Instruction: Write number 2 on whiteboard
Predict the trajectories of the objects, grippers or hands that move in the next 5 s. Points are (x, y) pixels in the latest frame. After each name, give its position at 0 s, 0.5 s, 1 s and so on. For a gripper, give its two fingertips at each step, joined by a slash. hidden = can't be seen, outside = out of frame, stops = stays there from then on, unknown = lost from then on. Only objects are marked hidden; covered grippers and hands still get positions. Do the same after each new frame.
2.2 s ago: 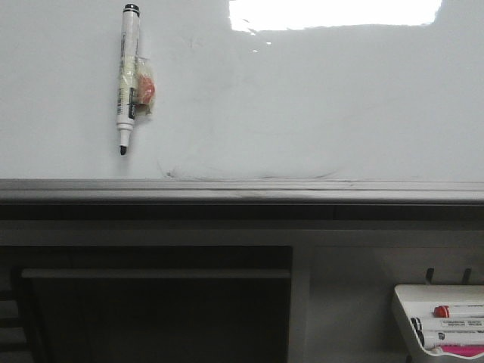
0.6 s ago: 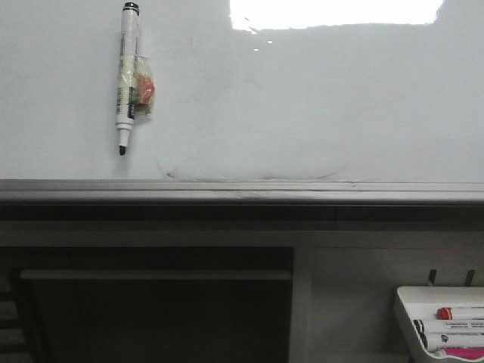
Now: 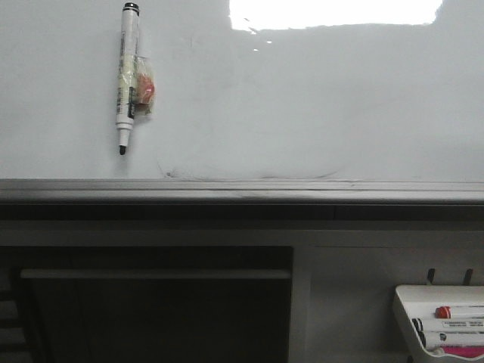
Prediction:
white marker with taped red magnet: (129, 79) (131, 80) (132, 81) (162, 87) (142, 87) (122, 98) (132, 119) (202, 29) (232, 11) (263, 52) (299, 103)
left gripper: outside outside (149, 128)/(139, 121) (156, 140)/(145, 126) (113, 146)/(104, 117) (89, 154)/(83, 116) (103, 169)/(98, 129) outside outside outside outside
right gripper: outside outside outside (475, 32)/(482, 23) (312, 30)/(316, 15) (181, 58)/(185, 41) (141, 106)/(154, 92) outside (245, 2)/(244, 0) (270, 41)/(273, 37) (302, 90)/(309, 84)

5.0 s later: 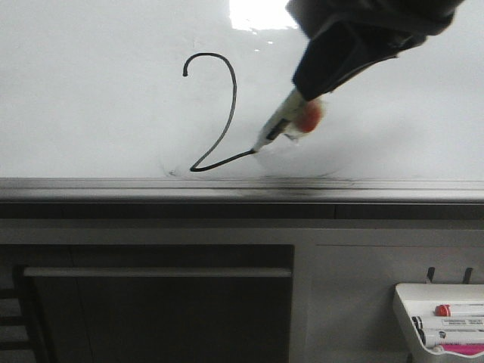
white marker with taped red magnet: (299, 103) (258, 96) (174, 90) (162, 86) (114, 68) (83, 75) (97, 88) stops
left gripper: outside outside (157, 117)/(134, 75) (166, 142)/(147, 112) (128, 103)/(119, 112) (108, 68)/(107, 117) (131, 69)/(128, 125) outside outside outside outside
right gripper: (302, 90)/(309, 84) (262, 83)/(270, 75) (178, 74)/(188, 66) (170, 67)/(175, 54) (156, 42)/(153, 23) outside outside outside outside outside outside

